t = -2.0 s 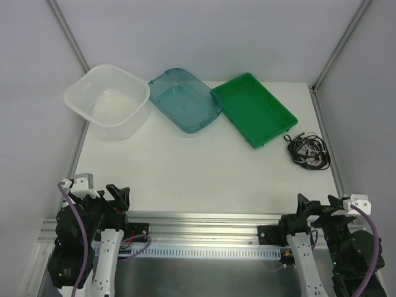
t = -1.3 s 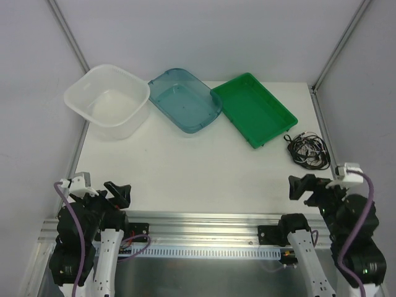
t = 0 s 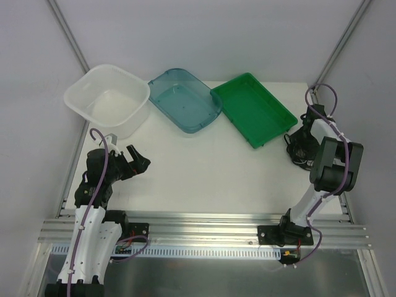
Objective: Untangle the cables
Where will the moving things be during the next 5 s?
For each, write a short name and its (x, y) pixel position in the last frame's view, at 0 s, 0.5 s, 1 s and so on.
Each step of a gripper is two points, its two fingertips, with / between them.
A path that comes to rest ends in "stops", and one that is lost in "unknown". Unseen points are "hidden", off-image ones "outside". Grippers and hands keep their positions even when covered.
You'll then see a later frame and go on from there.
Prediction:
black USB cable: (307, 152) (295, 174) (220, 174) (194, 176) (194, 173) (197, 172) (201, 171) (204, 173) (212, 177) (211, 177) (207, 173)
coiled black cable: (307, 153) (296, 174) (221, 175) (194, 176) (195, 174) (198, 174) (201, 177) (204, 178) (212, 181) (212, 181) (207, 181)
coiled black cable: (309, 154) (297, 176) (223, 175) (196, 177) (196, 175) (199, 175) (202, 177) (206, 179) (213, 182) (213, 182) (209, 183)
thin tangled wire: (308, 150) (298, 174) (220, 174) (191, 174) (194, 173) (196, 175) (198, 179) (202, 180) (209, 181) (208, 181) (205, 181)
robot's left gripper: (131, 167)/(149, 160) (134, 165)/(151, 160) (136, 166)/(153, 161) (152, 174)/(168, 171) (165, 178)/(184, 175) (168, 177)/(184, 173) (177, 175)/(192, 171) (184, 179)/(196, 174) (189, 178)/(201, 173) (203, 174)/(207, 173) (211, 164)/(211, 164)
robot's right gripper: (296, 146)/(306, 157) (285, 167)/(286, 168) (217, 177)/(217, 177) (203, 188)/(216, 176) (205, 179)/(218, 177) (209, 174)/(210, 174) (210, 168)/(211, 168) (218, 172)/(221, 171) (225, 176)/(243, 174) (227, 180)/(246, 177) (214, 178)/(230, 177)

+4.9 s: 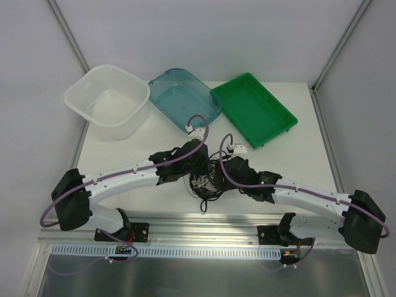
black USB cable: (208, 174) (204, 163) (200, 151) (200, 154) (197, 153) (179, 142) (176, 157) (179, 168) (181, 176) stops
coiled black cable: (207, 181) (208, 176) (209, 171) (209, 173) (210, 175) (229, 168) (230, 179) (223, 189) (214, 197) stops
coiled black cable: (209, 183) (210, 179) (210, 175) (211, 176) (213, 178) (233, 179) (233, 198) (228, 210) stops
thin tangled wire: (204, 182) (209, 177) (215, 172) (212, 175) (213, 176) (224, 172) (223, 184) (222, 193) (221, 197) stops
robot's left gripper: (211, 166)/(211, 166) (199, 153)/(200, 153) (184, 139)/(185, 139) (186, 145)/(186, 145) (179, 140)/(179, 140) (127, 113)/(127, 112) (120, 150)/(120, 149) (135, 154)/(135, 154) (148, 163)/(148, 163) stops
robot's right gripper: (214, 180)/(231, 178) (218, 171)/(223, 172) (227, 159)/(244, 157) (212, 185)/(225, 182) (210, 180)/(211, 180) (244, 165)/(245, 165) (250, 168)/(250, 168) (222, 181)/(235, 172) (184, 185)/(190, 174) (184, 177)/(192, 168) (186, 156)/(193, 154)

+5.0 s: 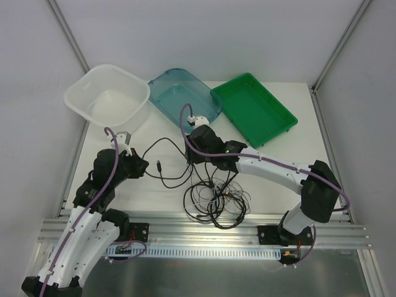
black USB cable: (180, 176) (181, 177) (181, 177) (180, 176) (178, 171) (172, 150) (166, 147) (174, 170) stops
coiled black cable: (213, 197) (213, 197) (213, 197) (213, 197) (212, 196) (203, 198) (197, 201) stops
thin tangled wire: (221, 197) (221, 197) (221, 196) (221, 195) (220, 194) (211, 197) (206, 199) stops
robot's left gripper: (147, 162)/(148, 162) (150, 163)/(150, 163) (150, 163)/(150, 163) (150, 163)/(150, 163) (150, 153)/(150, 153) (129, 99)/(129, 99) (130, 118)/(130, 118) (122, 153)/(137, 147) (141, 178)/(155, 168) (151, 191)/(164, 184) (160, 186)/(169, 182)
robot's right gripper: (186, 156)/(193, 154) (184, 162)/(188, 161) (190, 162)/(191, 162) (203, 140)/(203, 140) (215, 167)/(230, 165) (219, 170)/(233, 166) (207, 177)/(219, 173) (206, 188)/(219, 183) (208, 186)/(221, 181) (206, 189)/(219, 183) (203, 191)/(216, 185)

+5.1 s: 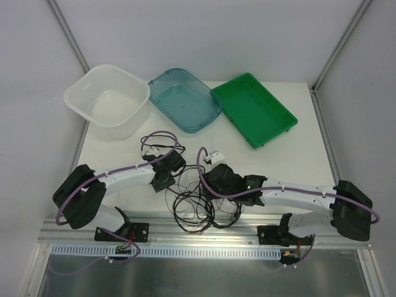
black USB cable: (174, 168) (174, 168) (173, 164) (165, 159) (164, 163) (165, 165) (166, 166) (162, 163) (154, 161) (152, 163) (153, 167)
coiled black cable: (197, 202) (197, 204) (197, 197) (198, 187) (194, 186) (195, 186) (196, 186) (204, 178) (222, 173) (230, 171) (230, 172)
coiled black cable: (224, 210) (224, 210) (226, 210) (229, 209) (228, 209) (228, 209) (228, 209) (229, 209) (233, 210) (236, 211) (236, 212)
thin tangled wire: (206, 199) (206, 199) (210, 197) (218, 193) (217, 192) (218, 192) (220, 193) (225, 192) (239, 192) (246, 192) (246, 192)
robot's left gripper: (162, 187)/(168, 184) (165, 185)/(165, 185) (163, 152)/(164, 152) (129, 131)/(129, 131) (126, 133)/(127, 133) (143, 142)/(143, 142) (142, 142)/(142, 142) (130, 144)/(130, 144) (120, 152)/(121, 152) (117, 138)/(117, 138) (121, 145)/(122, 145)
robot's right gripper: (203, 191)/(216, 185) (199, 194)/(211, 187) (211, 187)/(213, 187) (232, 181)/(232, 181) (231, 180)/(244, 179) (185, 188)/(198, 177) (171, 199)/(181, 187) (200, 173)/(201, 173) (221, 168)/(221, 168) (213, 189)/(224, 182) (192, 180)/(199, 168)

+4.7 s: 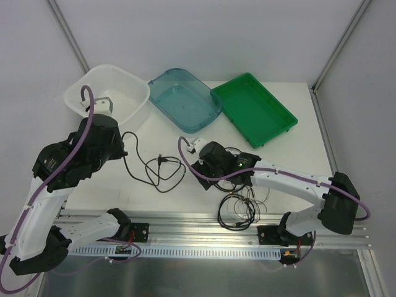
black USB cable: (153, 165) (153, 168) (153, 168) (158, 160) (169, 160) (180, 166) (179, 166) (180, 166) (181, 166) (182, 166) (177, 159)
coiled black cable: (230, 171) (229, 173) (230, 173) (226, 177) stops
robot's left gripper: (122, 143)/(123, 143) (122, 147)/(122, 147) (120, 148)/(121, 148) (124, 141)/(124, 141) (149, 152)/(149, 152) (143, 167)/(165, 165) (144, 135)/(168, 138) (181, 164)/(201, 174) (189, 169)/(205, 180) (191, 171)/(201, 177) (193, 170)/(193, 170)
robot's right gripper: (200, 181)/(211, 171) (191, 181)/(197, 170) (203, 185)/(203, 185) (216, 193)/(223, 183) (216, 191)/(226, 181) (219, 194)/(230, 184) (225, 189)/(238, 179) (232, 186)/(251, 178) (242, 187)/(261, 181) stops

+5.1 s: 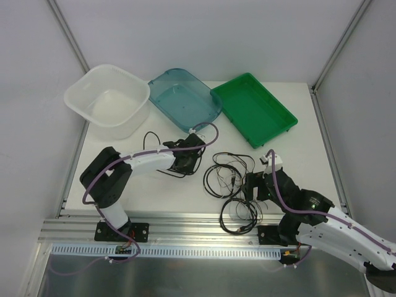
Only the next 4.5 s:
black USB cable: (176, 157) (189, 149) (193, 167) (194, 172) (196, 167) (190, 121) (179, 73) (187, 73) (188, 84) (189, 95)
robot's left gripper: (189, 170)/(189, 170) (183, 127)/(183, 127) (172, 97)/(179, 98) (192, 156)/(213, 159) (204, 154)/(205, 154) (196, 89)/(197, 89) (177, 43)/(178, 43) (179, 36)/(180, 36) (176, 75)/(177, 74) (176, 92)/(177, 92)

